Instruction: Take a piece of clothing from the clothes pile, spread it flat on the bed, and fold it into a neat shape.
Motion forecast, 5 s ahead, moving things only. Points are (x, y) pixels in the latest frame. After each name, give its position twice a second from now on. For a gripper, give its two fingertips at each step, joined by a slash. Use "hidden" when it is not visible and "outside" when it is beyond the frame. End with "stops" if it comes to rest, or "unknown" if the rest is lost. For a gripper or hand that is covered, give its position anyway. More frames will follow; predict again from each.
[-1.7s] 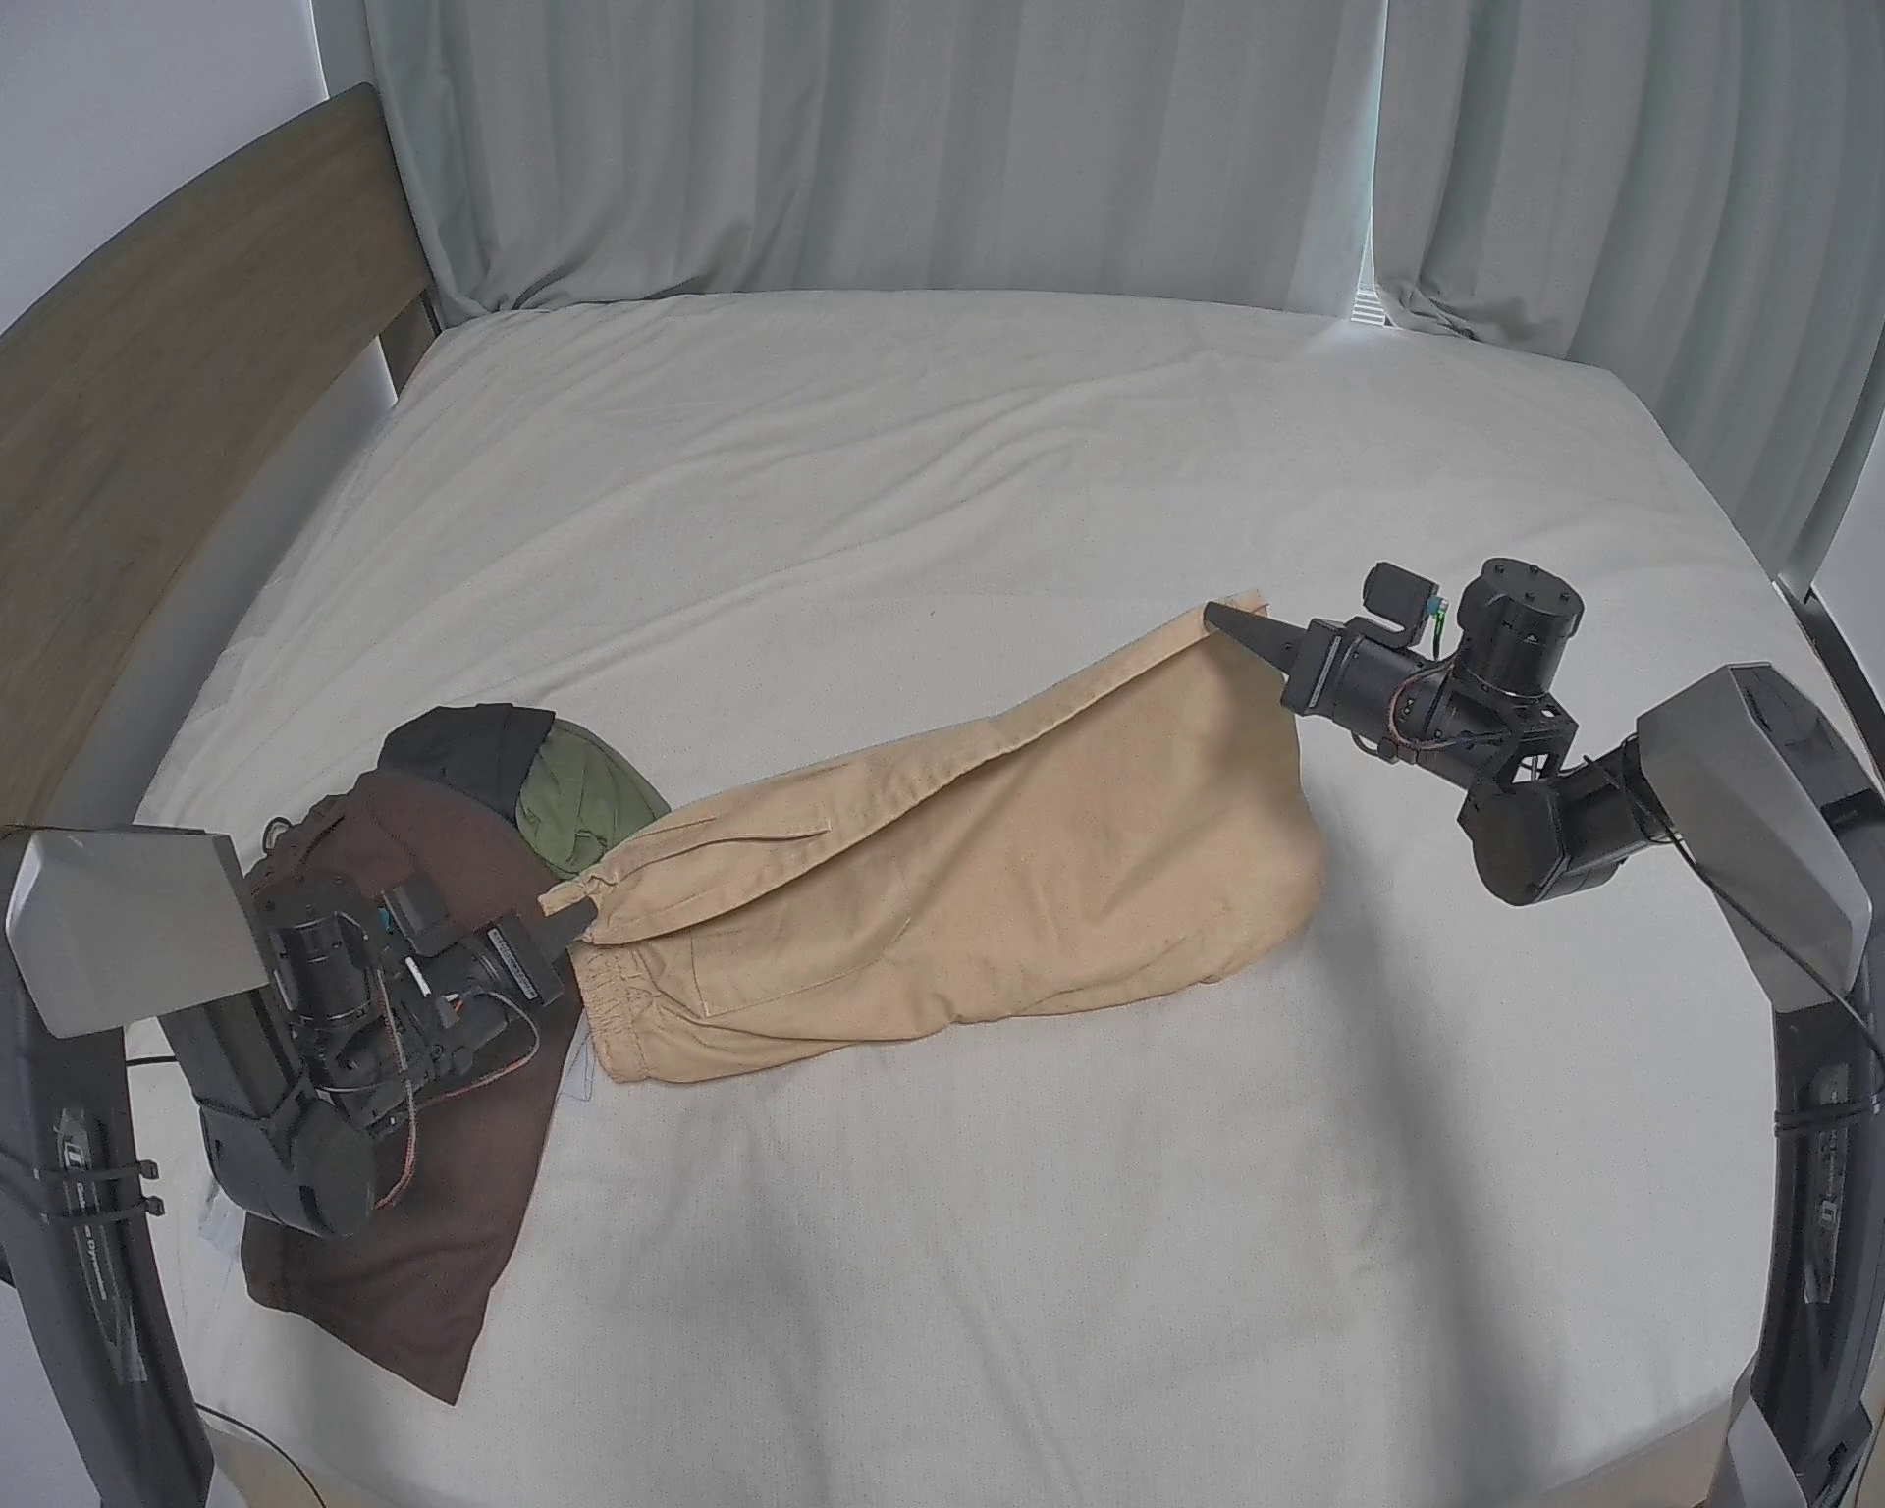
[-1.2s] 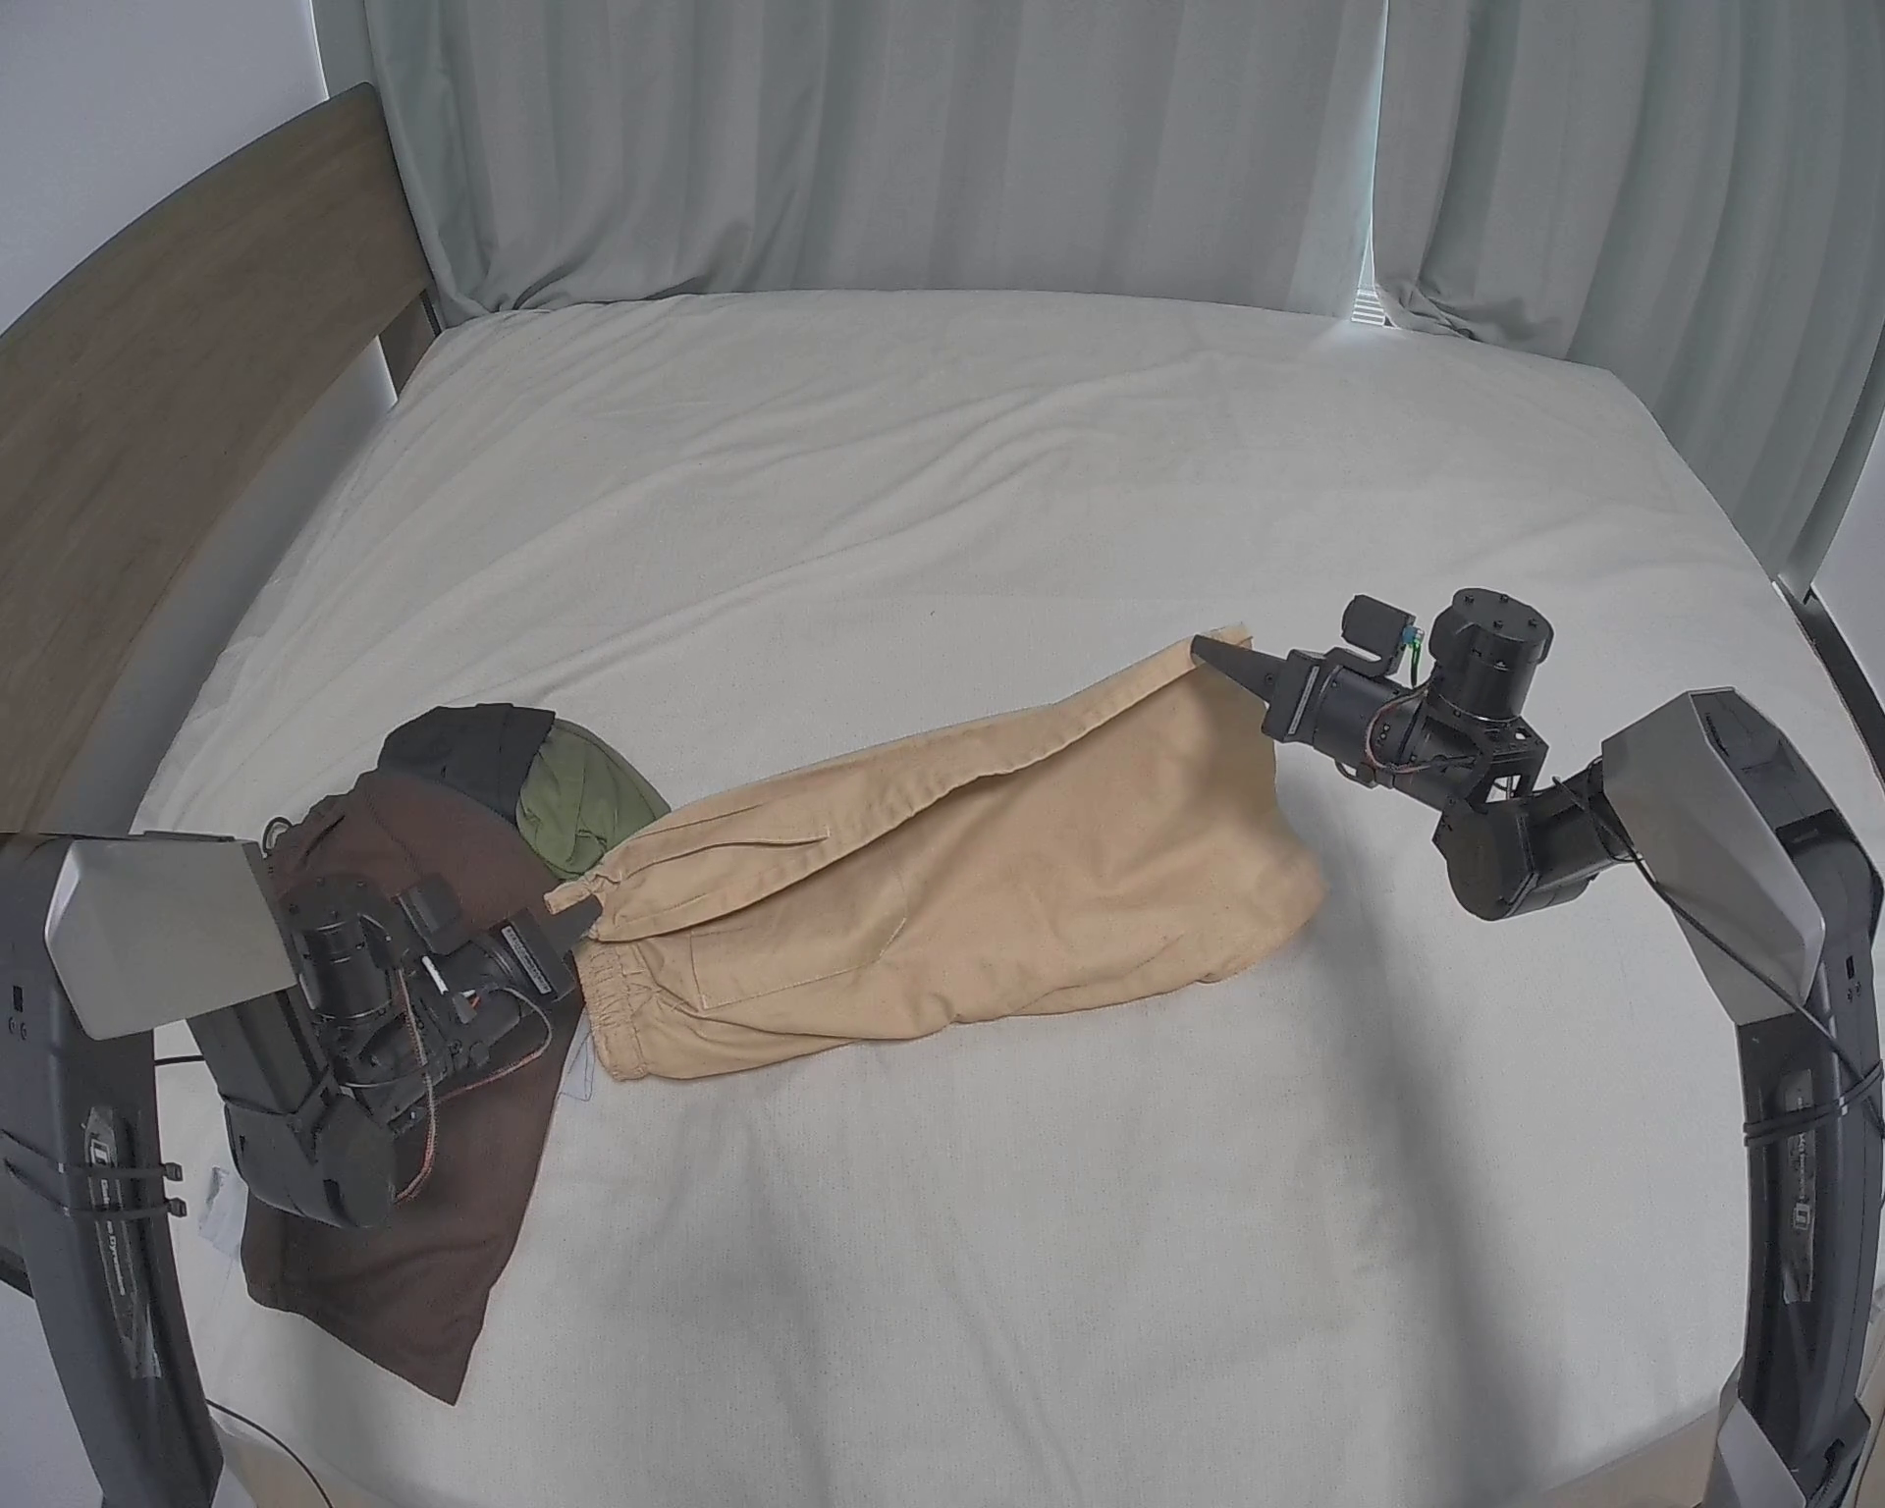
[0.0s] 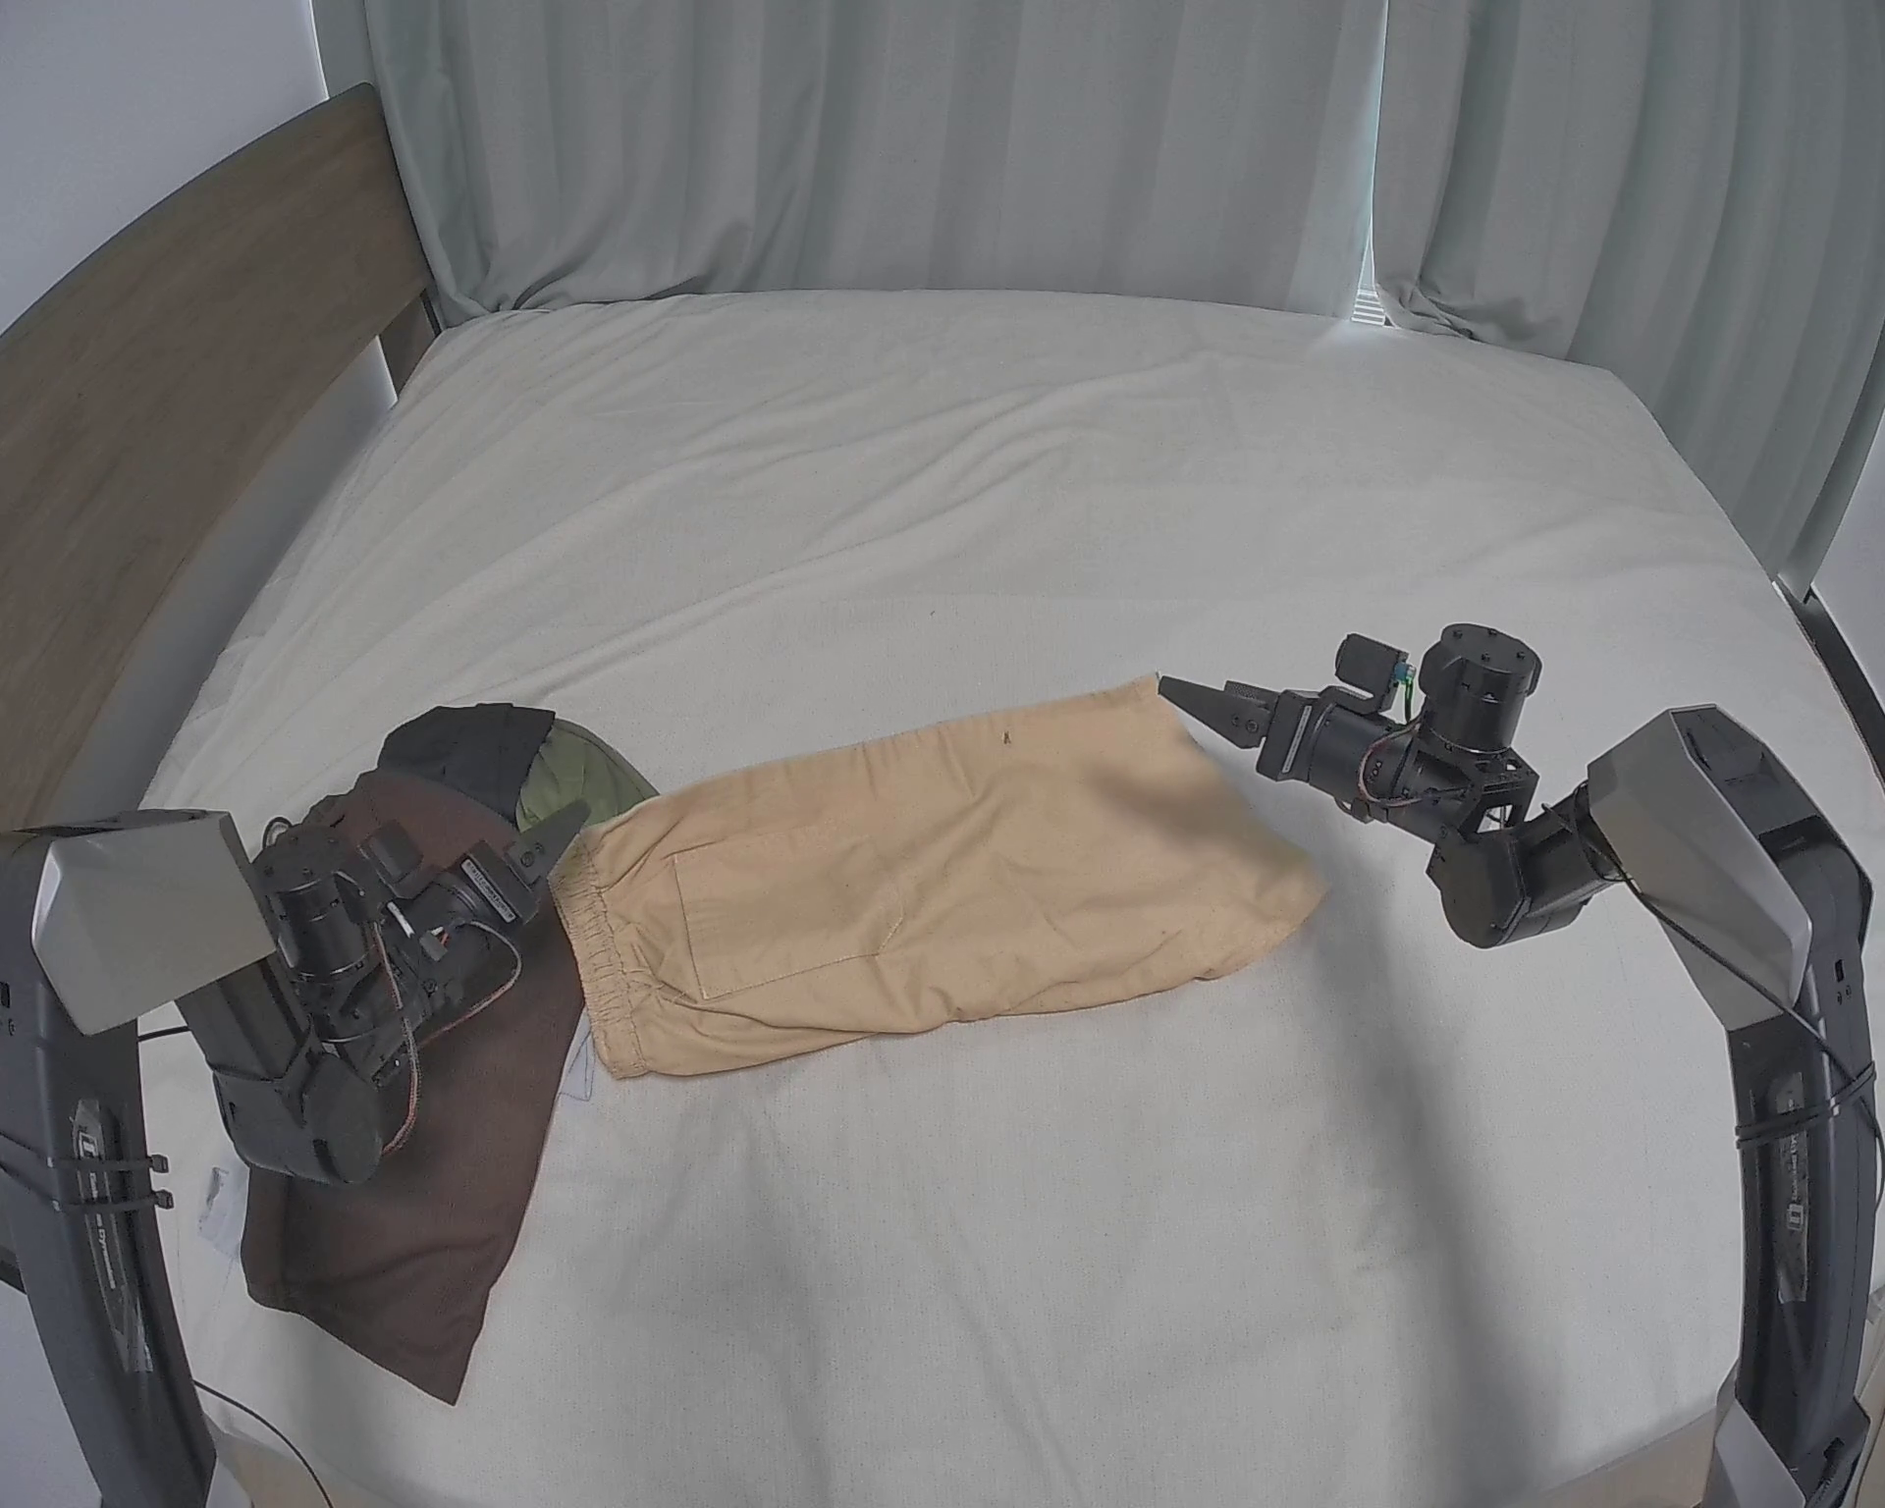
robot's left gripper: (517, 867)/(587, 813) (510, 848)/(583, 798) (505, 854)/(599, 840) (498, 863)/(604, 877) (504, 879)/(615, 904) stops
robot's right gripper: (1167, 682)/(1231, 685) (1200, 726)/(1270, 731) (1237, 807)/(1302, 820) (1235, 865)/(1302, 877) (1221, 914)/(1292, 923) (1204, 942)/(1276, 950) (1146, 938)/(1218, 959) (1097, 914)/(1159, 950) (1087, 915)/(1148, 949) (1120, 941)/(1123, 942) (1127, 980)/(1131, 981)

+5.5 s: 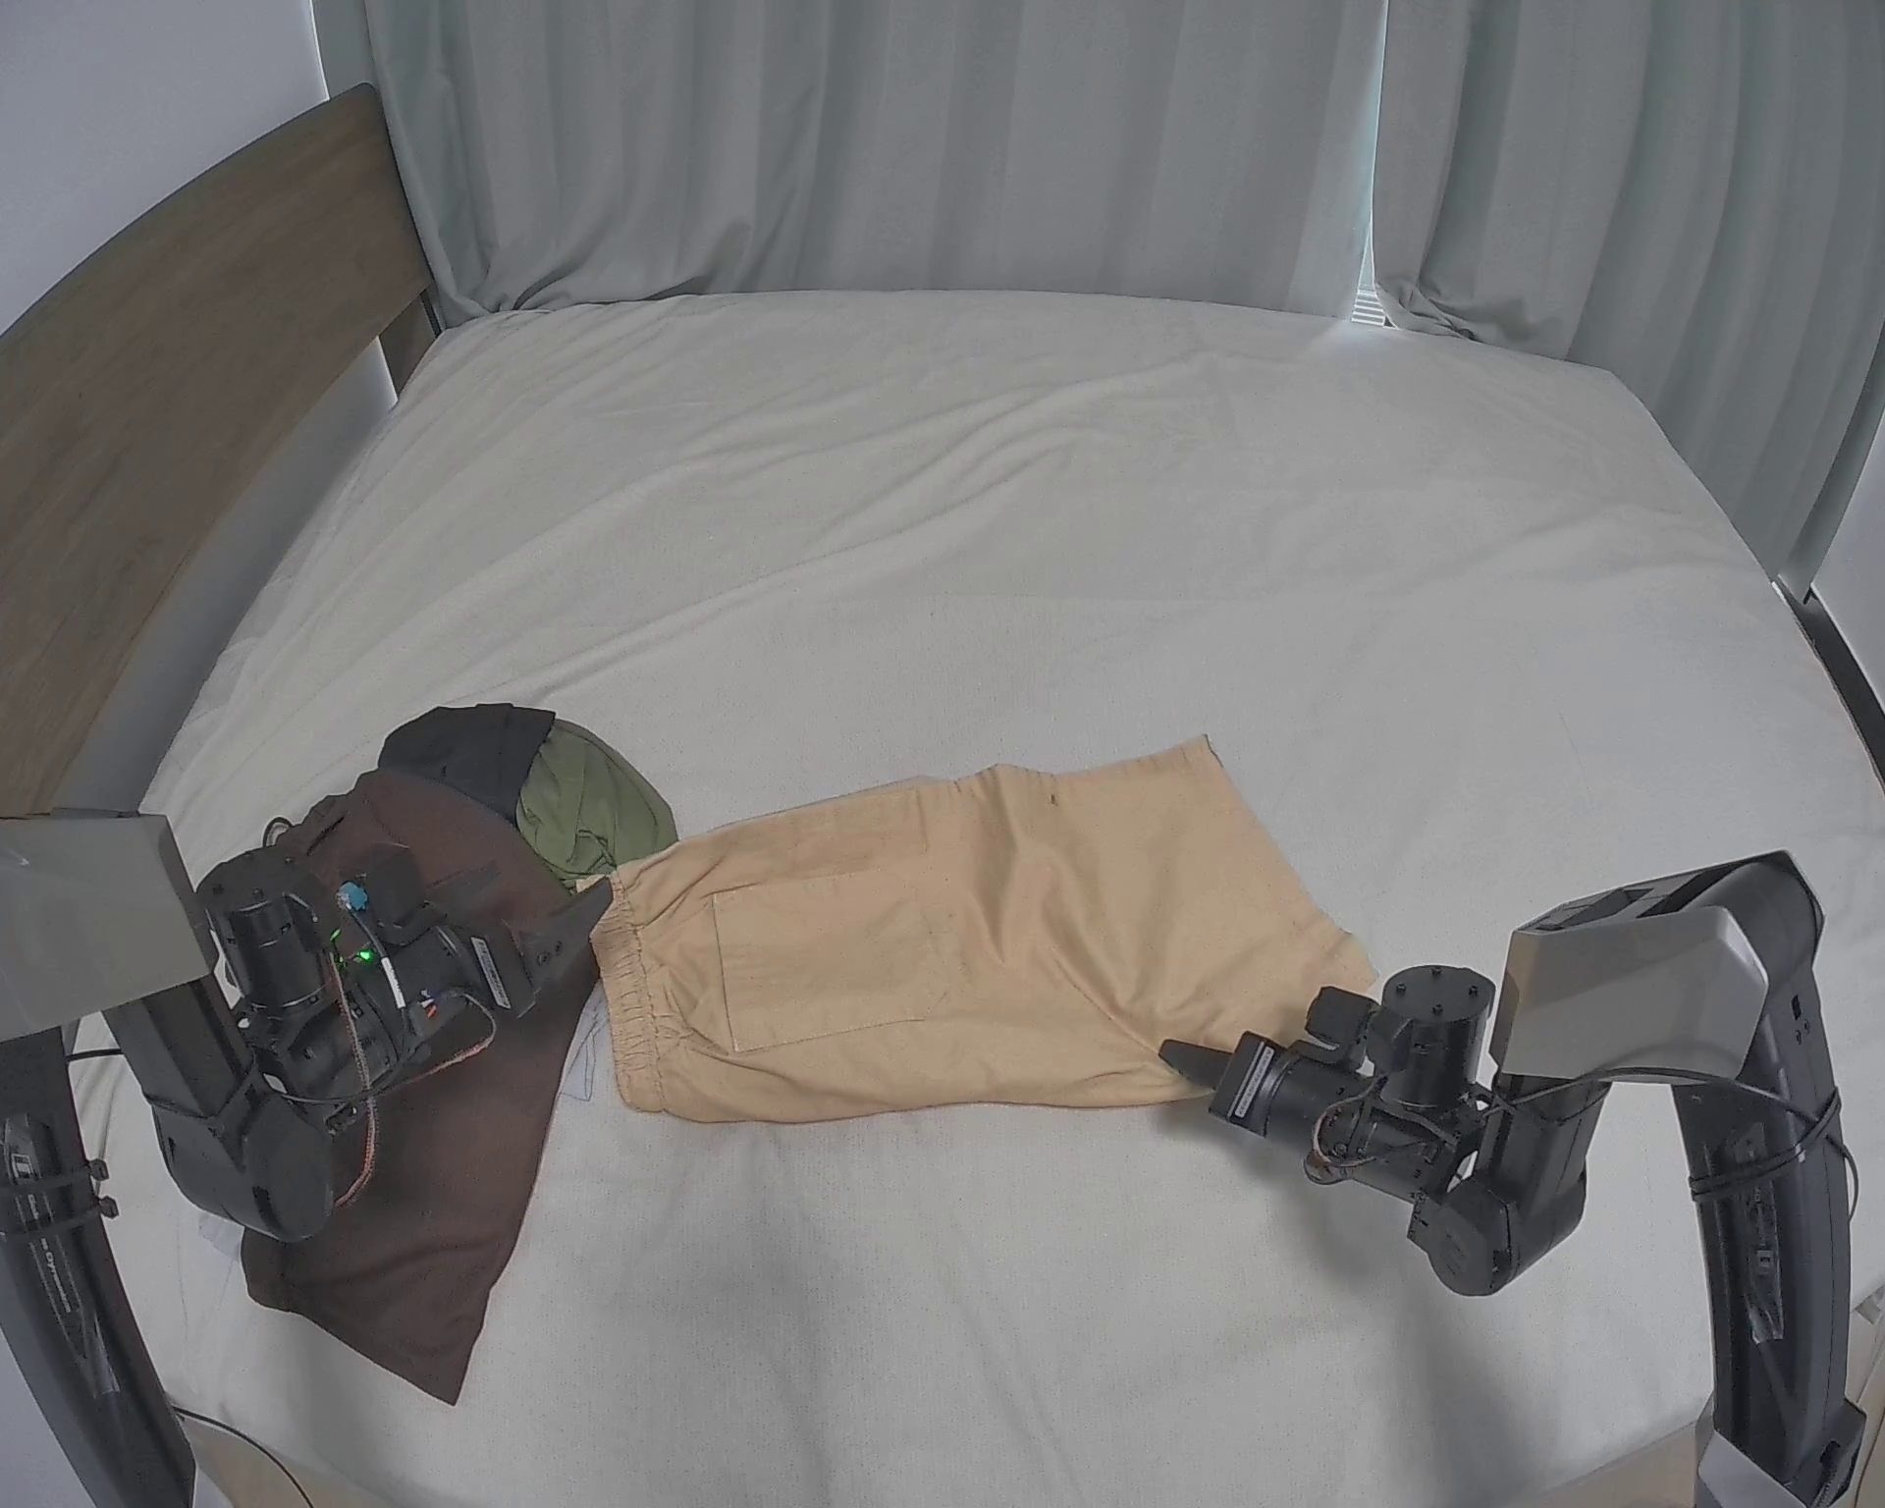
tan shorts: (984, 948) (1019, 998) (1046, 1040) stops
robot's left gripper: (500, 871)/(608, 892) (504, 874)/(611, 896) (519, 881)/(622, 904) (542, 897)/(640, 919) (550, 915)/(647, 939) (560, 942)/(654, 973) (568, 956)/(659, 988) (595, 1015)/(682, 1035) (628, 1086)/(712, 1091) (662, 1131)/(743, 1111) (722, 1119)/(800, 1065)
robot's right gripper: (1168, 1044)/(1172, 1046) (1224, 1106)/(1228, 1107) (1247, 1162)/(1253, 1162) (1197, 1168)/(1288, 1181) (1179, 1249)/(1268, 1236) (1178, 1137)/(1261, 1118) (1233, 1052)/(1313, 1022) (1229, 1067)/(1310, 1036) (1226, 1076)/(1307, 1046) (1222, 1083)/(1304, 1051) (1219, 1092)/(1302, 1057)

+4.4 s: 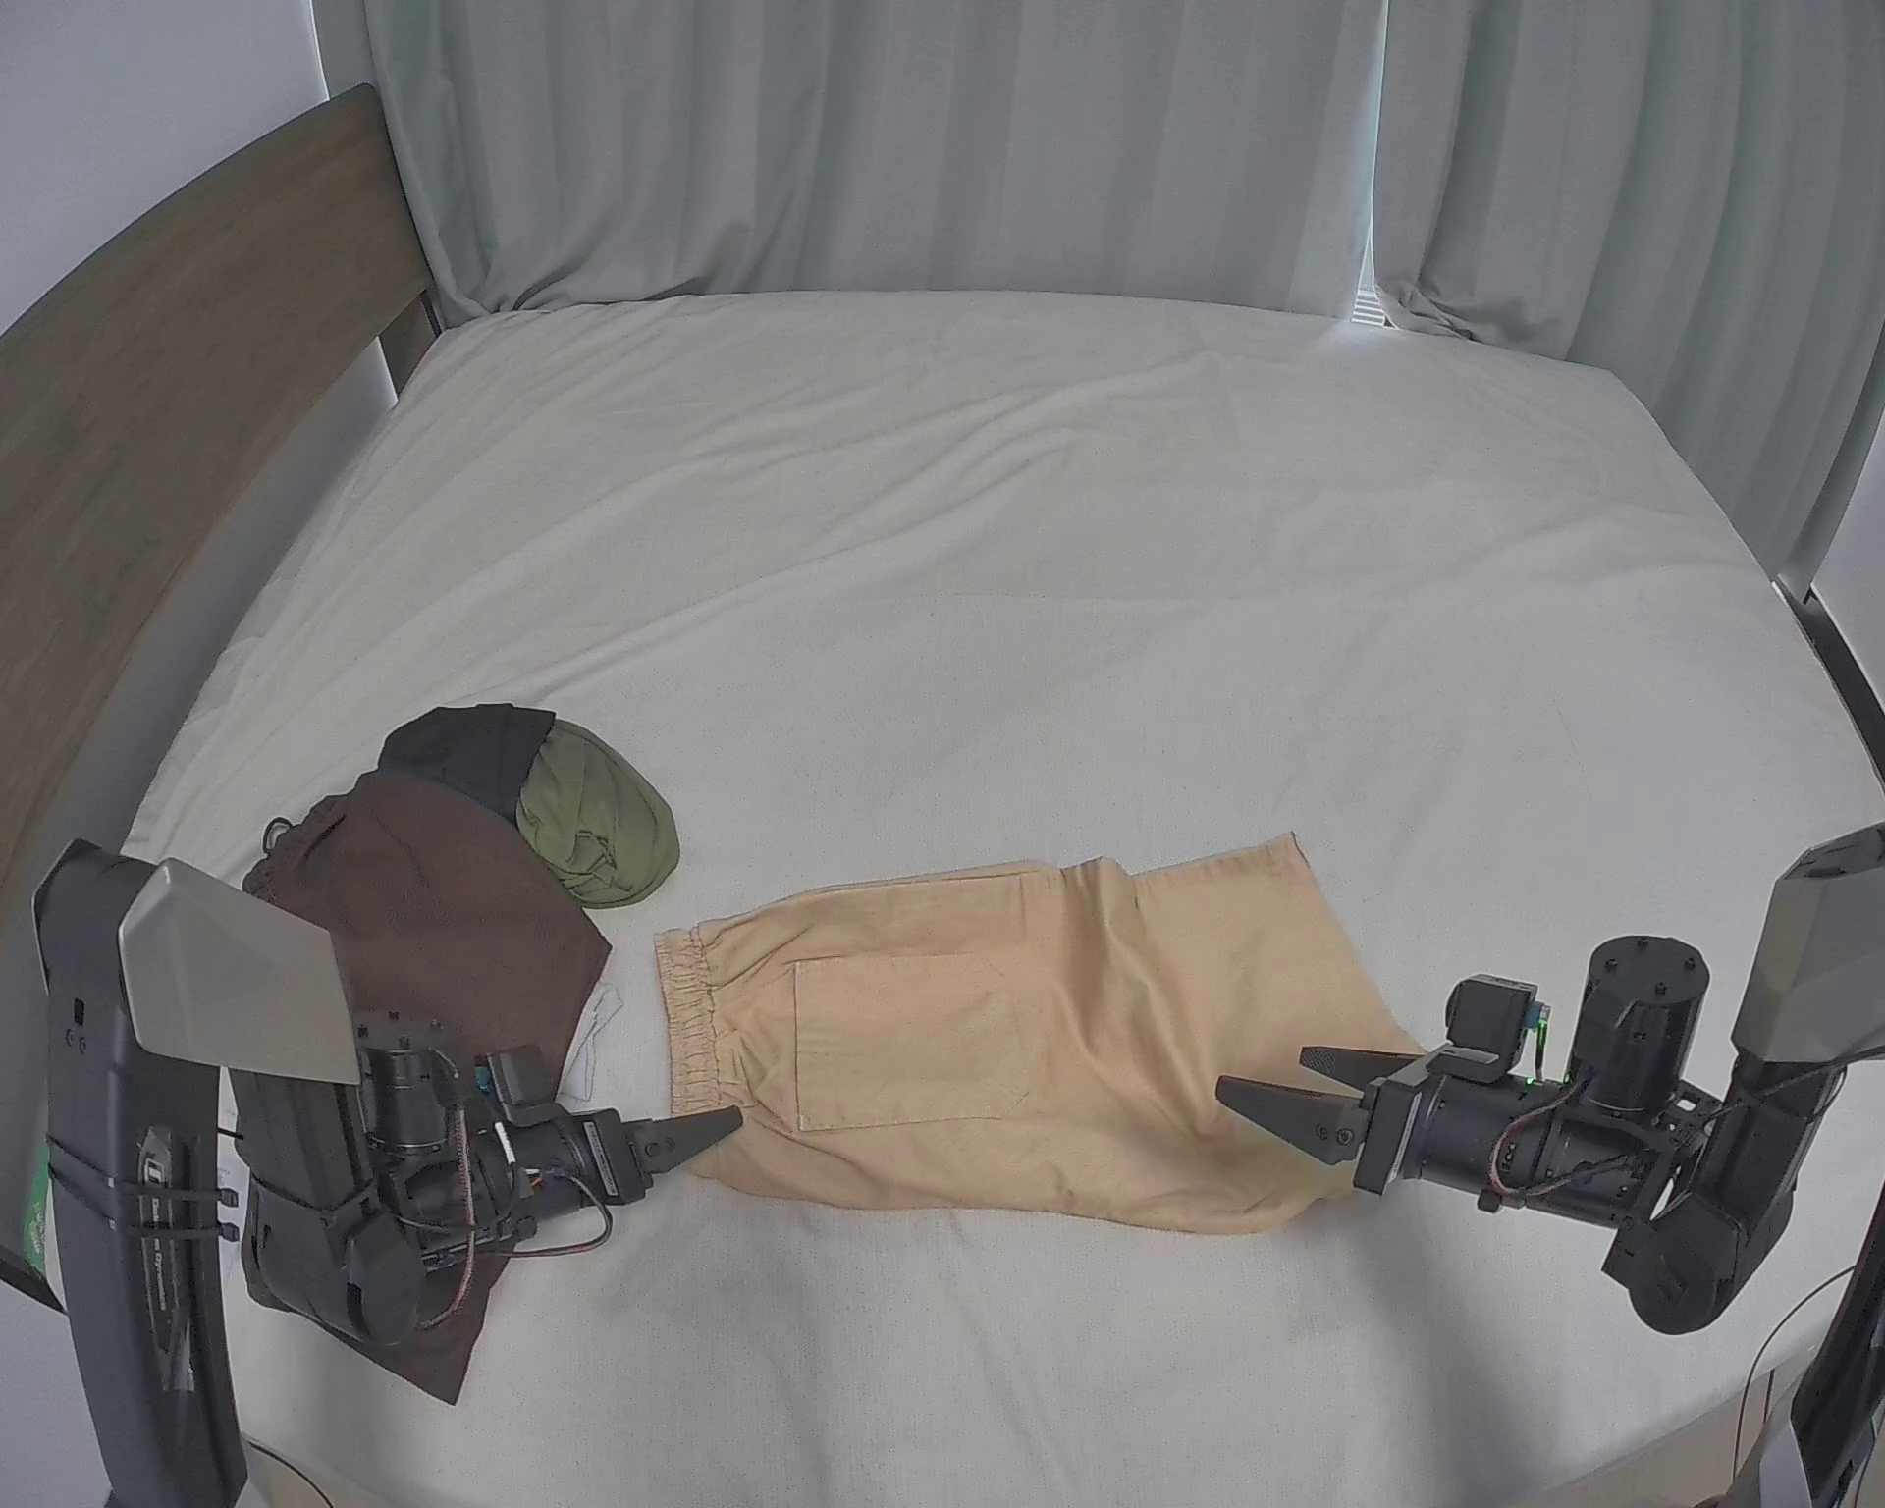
tan shorts: (1046, 1043) (1046, 1043) (1046, 1043) (1046, 1041) (1038, 1035) (1006, 1028) (974, 1027) (958, 1024) (934, 1022) (923, 1019) (911, 1017)
robot's left gripper: (655, 1128)/(739, 1121) (711, 1120)/(790, 1069) (727, 1099)/(805, 1043) (745, 1085)/(778, 1062) (741, 1053)/(750, 1046) (689, 1005)/(696, 998) (653, 991)/(661, 985) (640, 983)/(648, 977) (609, 972)/(615, 966) (569, 957)/(574, 951) (582, 948)/(588, 942)
robot's right gripper: (1223, 1080)/(1305, 1050) (1219, 1091)/(1302, 1056) (1216, 1097)/(1300, 1061) (1213, 1105)/(1297, 1069) (1212, 1111)/(1296, 1078) (1212, 1123)/(1297, 1087) stops

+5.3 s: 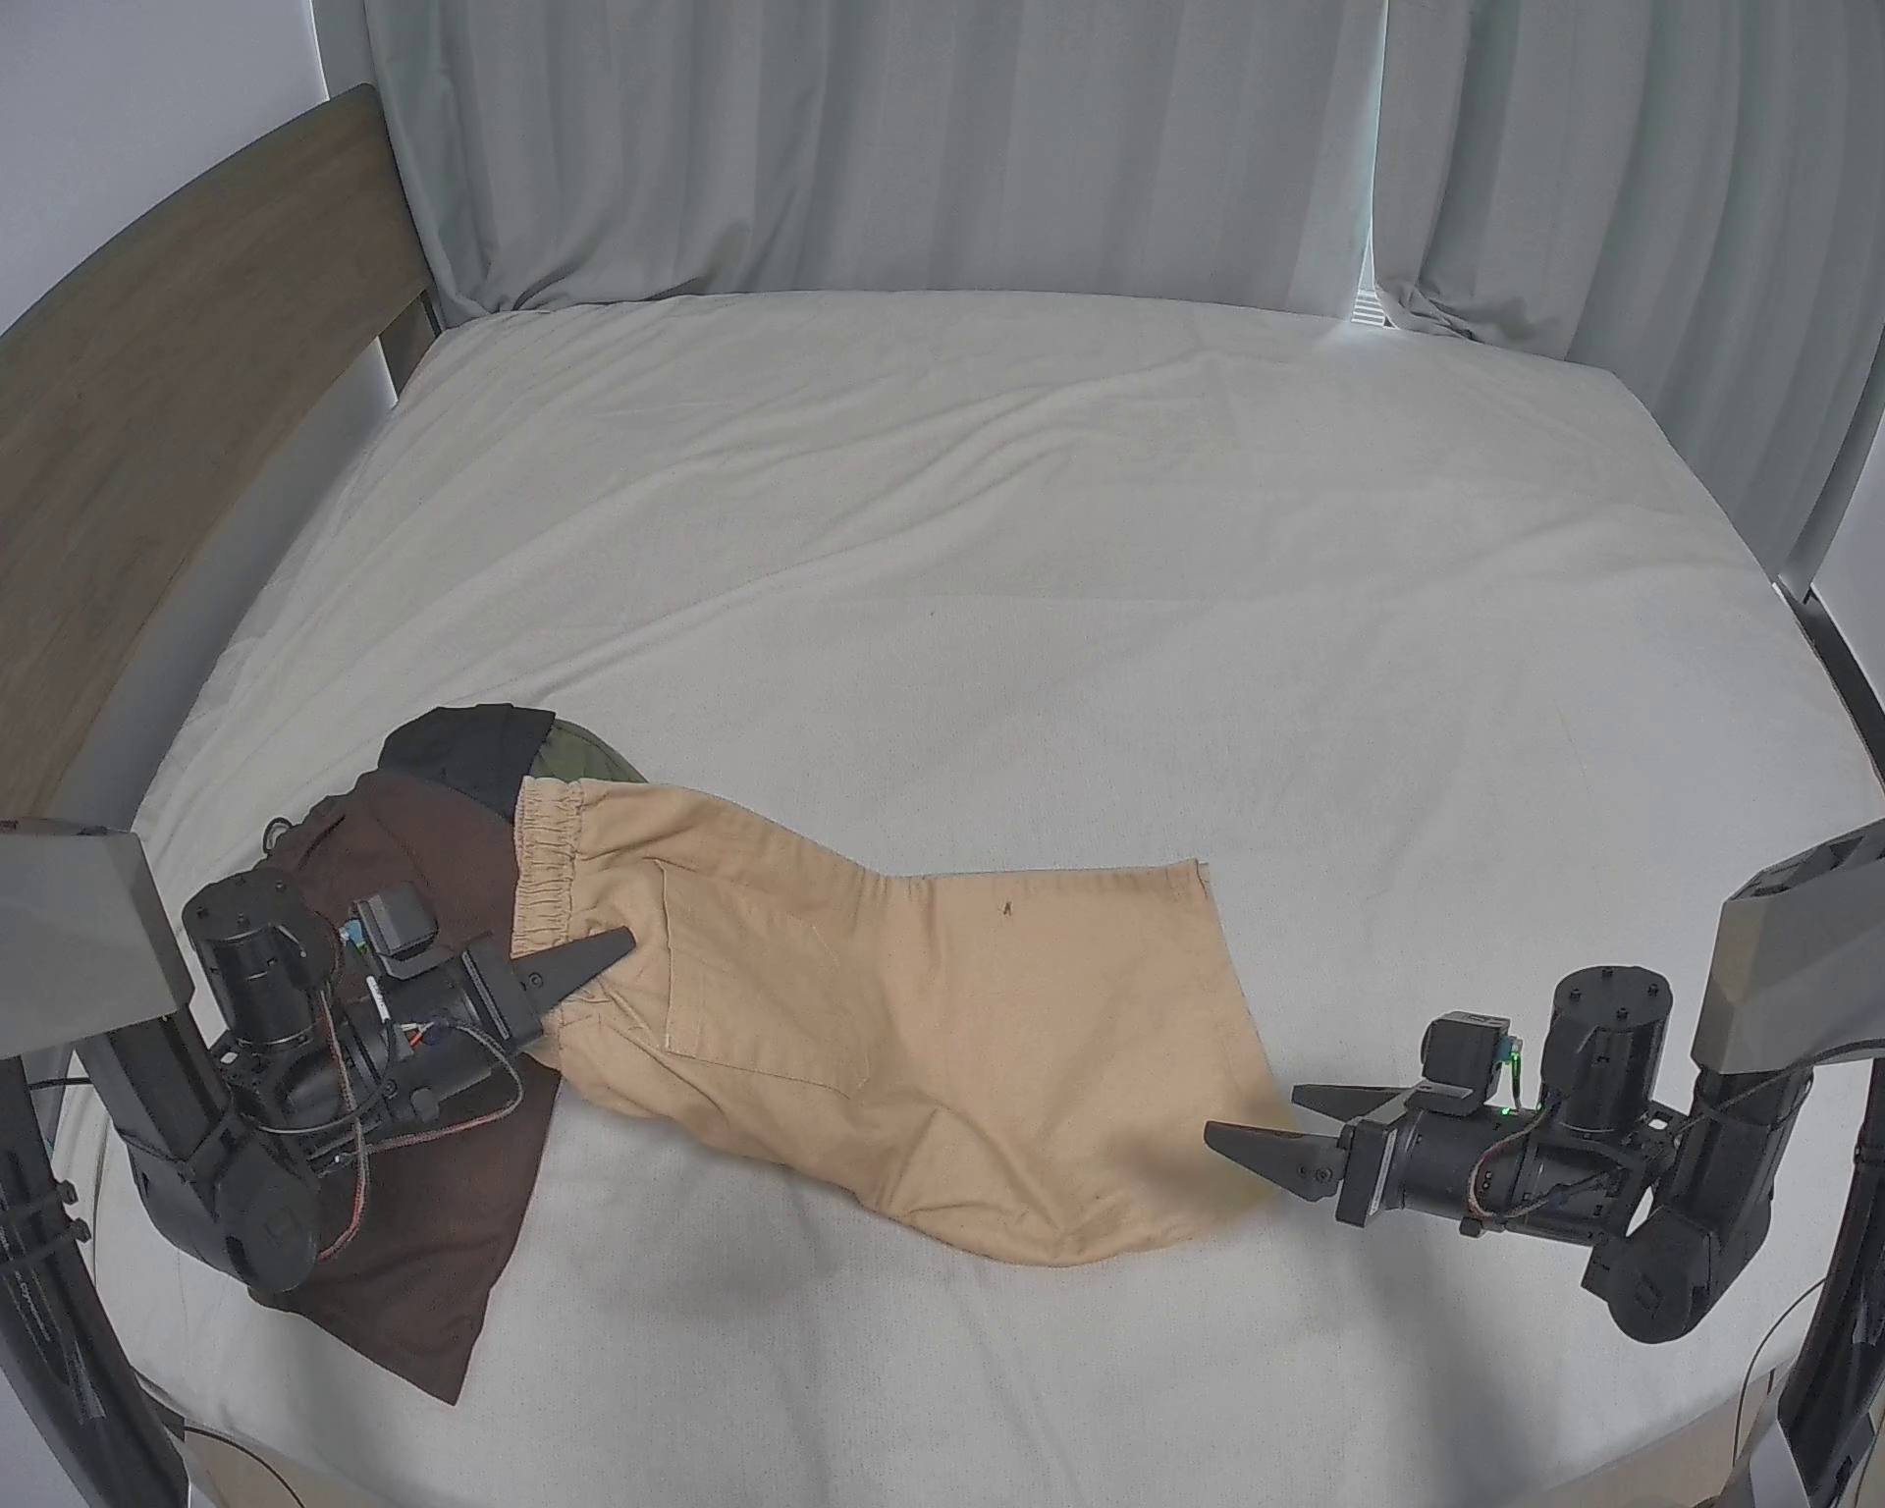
tan shorts: (904, 1016) (924, 1016) (945, 1016) (959, 1014) (982, 1019) (1005, 1025) (1029, 1032) (1048, 1042) (1061, 1052) (1070, 1061) (1073, 1064)
robot's left gripper: (623, 949)/(630, 943) (680, 948)/(687, 944) (734, 928)/(742, 924) (767, 920)/(776, 916) (808, 919)/(817, 916) (861, 927)/(872, 925) (934, 947)/(944, 945) (996, 963)/(1006, 959) (1048, 999)/(1059, 996) (1067, 1040)/(1078, 1038) (1066, 1030)/(1090, 1025)
robot's right gripper: (1211, 1125)/(1296, 1088) (1213, 1111)/(1299, 1073) (1223, 1091)/(1308, 1053) (1231, 1070)/(1315, 1032) (1250, 1039)/(1333, 1005) (1280, 982)/(1361, 955) (1298, 953)/(1378, 931) stops

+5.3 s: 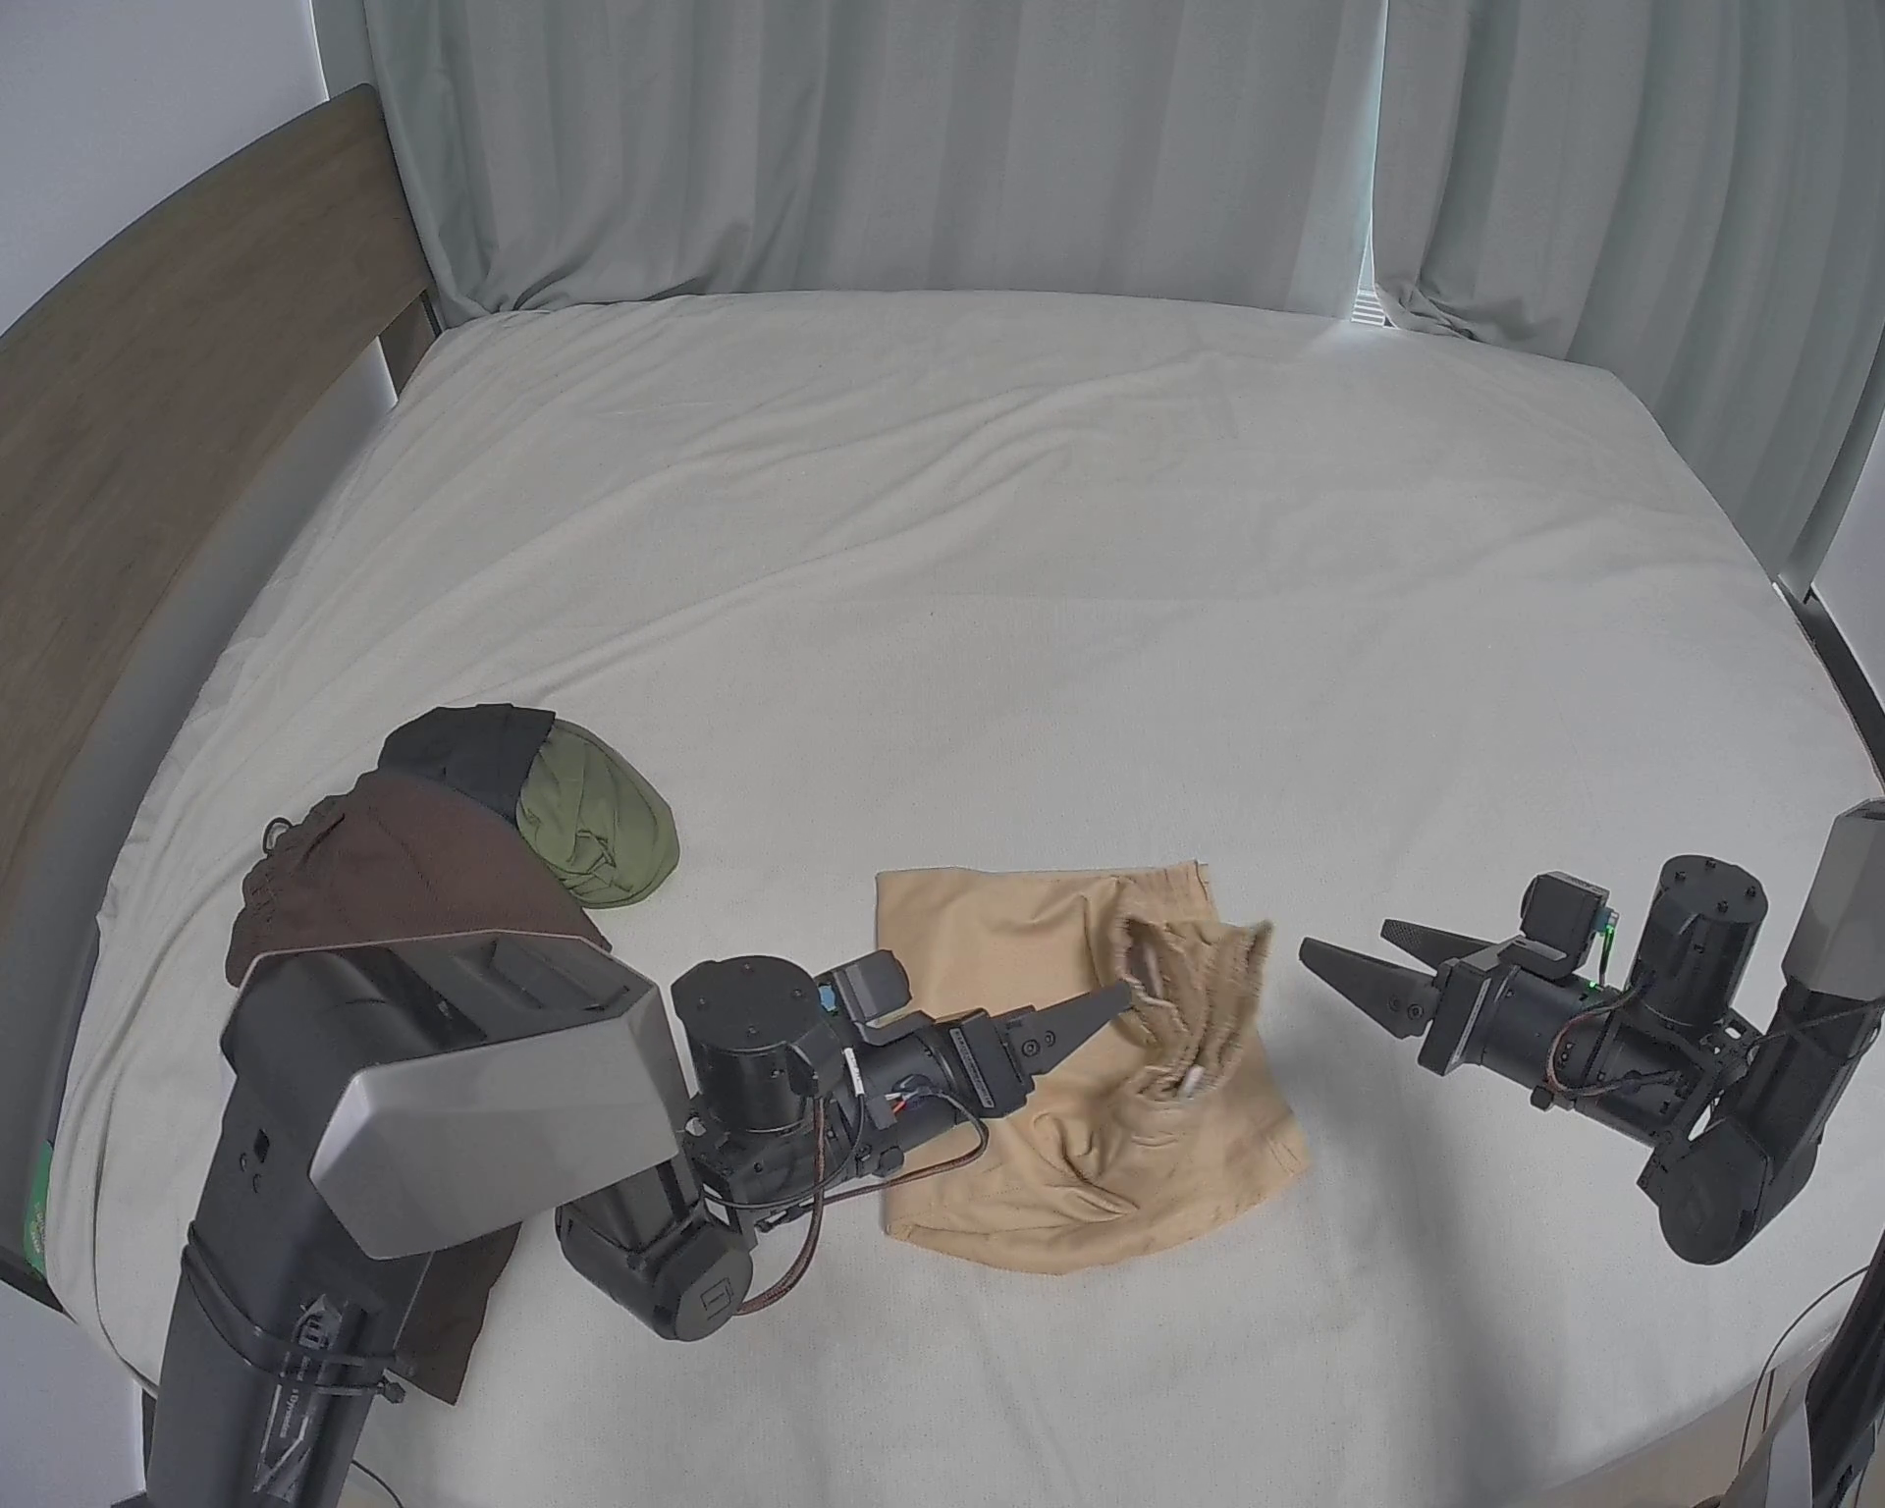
robot's left gripper: (1031, 1014)/(1123, 994) (983, 950)/(1080, 941) (804, 961)/(910, 973) (654, 991)/(759, 1052) (644, 1022)/(744, 1092) (646, 1026)/(746, 1098) (651, 1035)/(750, 1108) (652, 1041)/(751, 1114) stops
robot's right gripper: (1308, 943)/(1387, 923) (1305, 953)/(1385, 933) (1279, 987)/(1362, 960) (1217, 1022)/(1303, 991) (1144, 1013)/(1231, 982) (1189, 979)/(1196, 978) (1269, 935)/(1273, 935) (1233, 952)/(1301, 941) (1276, 977)/(1364, 955) (1272, 1108)/(1351, 1079) (1242, 1145)/(1320, 1124)

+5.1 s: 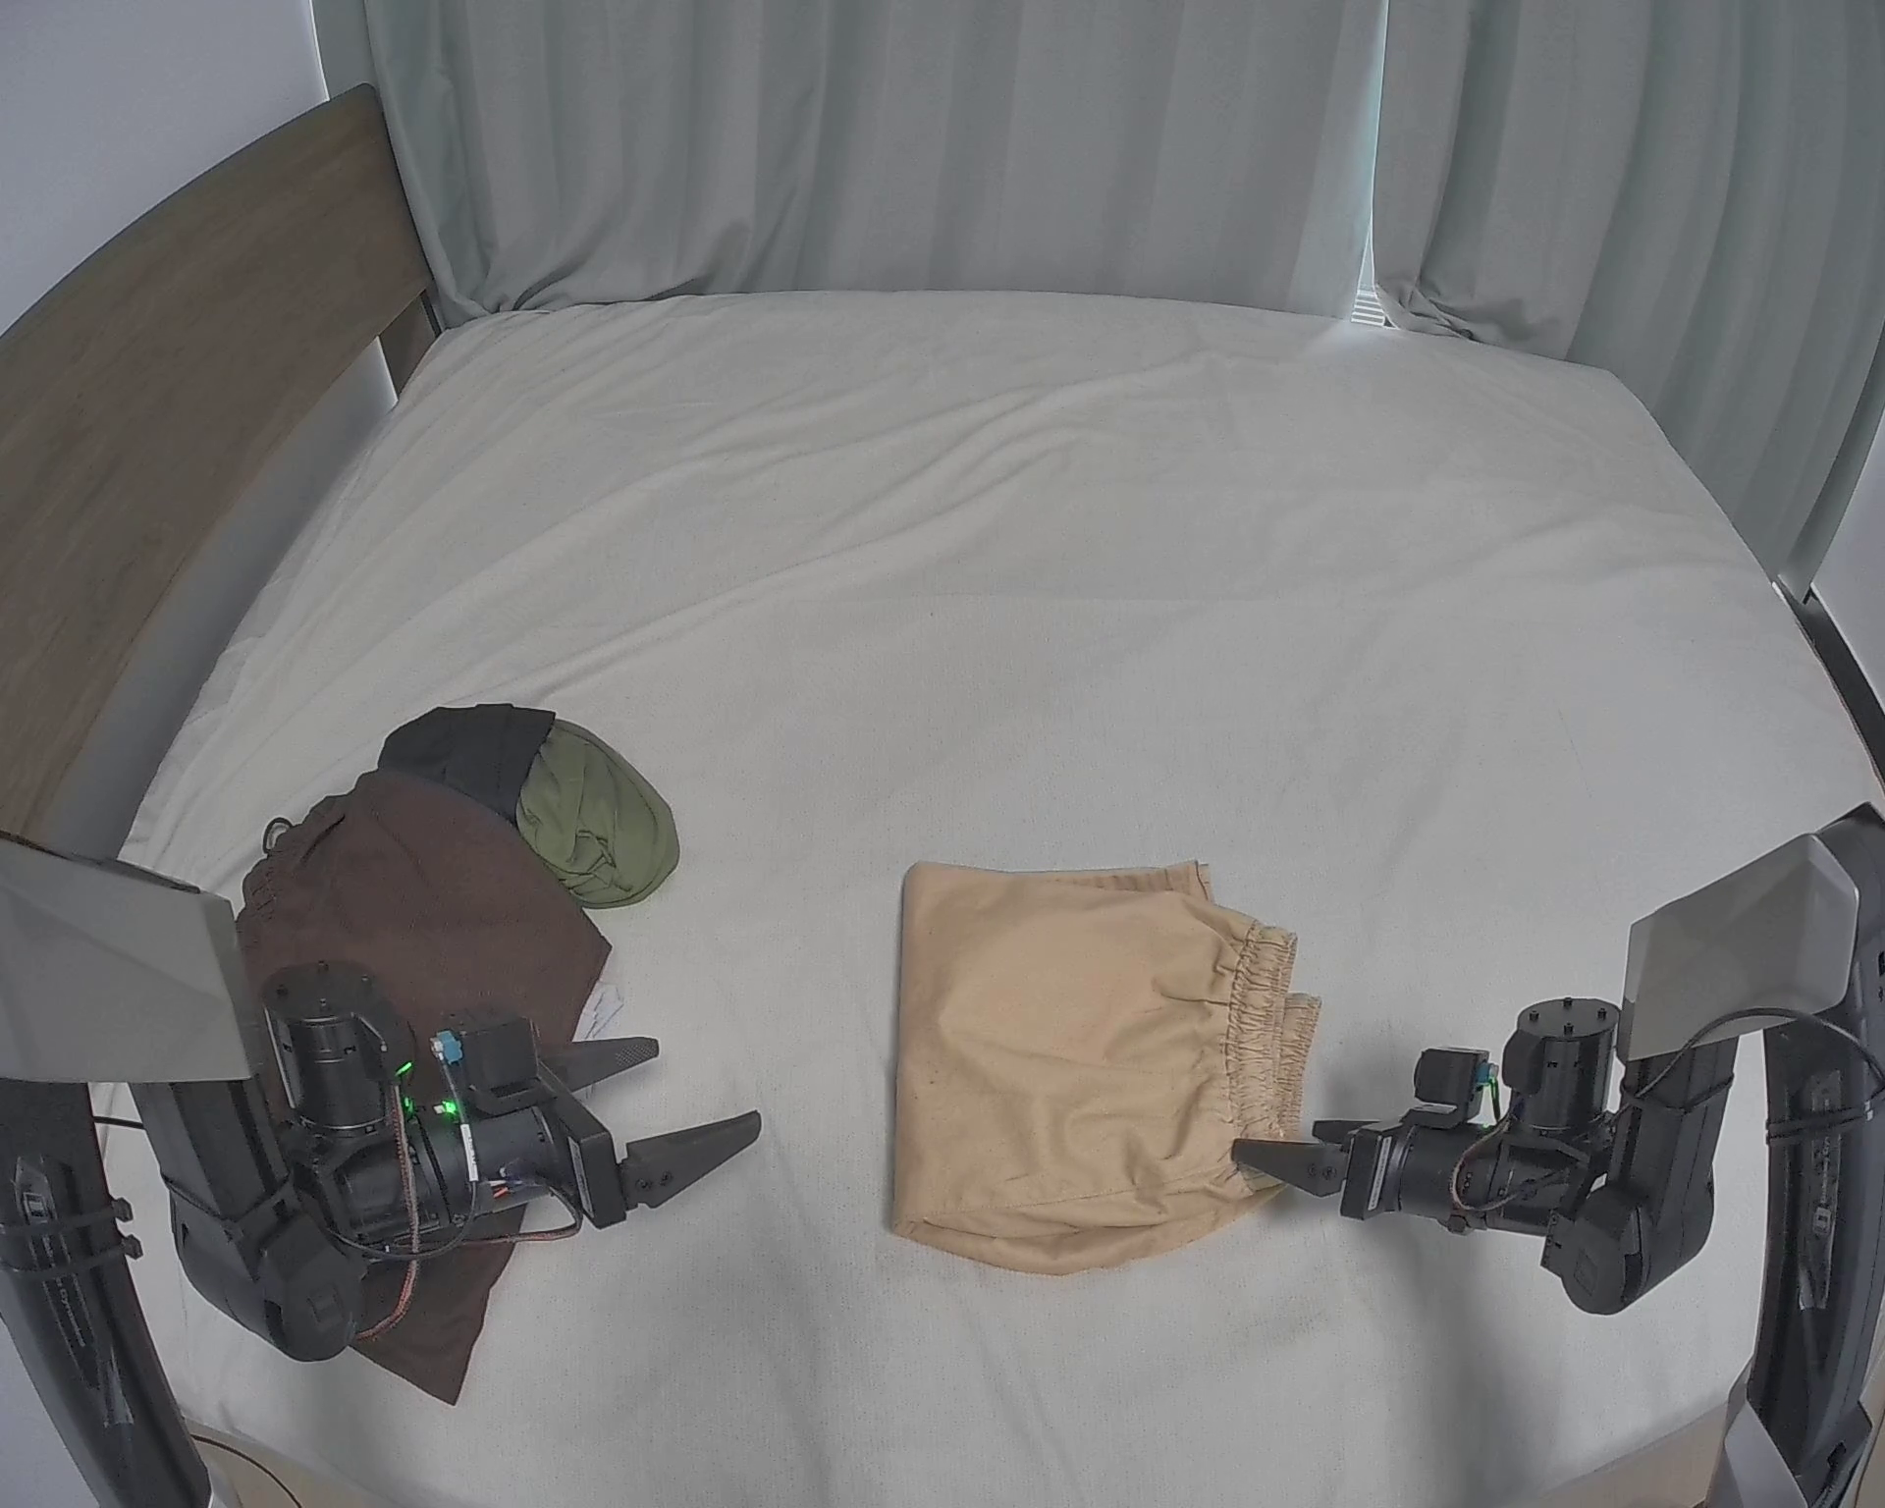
tan shorts: (1096, 1063) (1096, 1063) (1096, 1063) (1096, 1063) (1095, 1060) (1090, 1060) (1078, 1059) (1066, 1053) (1056, 1022) (1047, 984) (1040, 954)
robot's right gripper: (1239, 1140)/(1316, 1124) (1220, 1136)/(1295, 1129) (1171, 1148)/(1245, 1150) (1153, 1143)/(1227, 1143) (1184, 1144)/(1199, 1144) (1174, 1152)/(1190, 1151) (1153, 1117)/(1169, 1114) (1142, 1074)/(1157, 1070) (1133, 1048)/(1146, 1043) (1126, 972)/(1138, 967) (1113, 873)/(1122, 870)

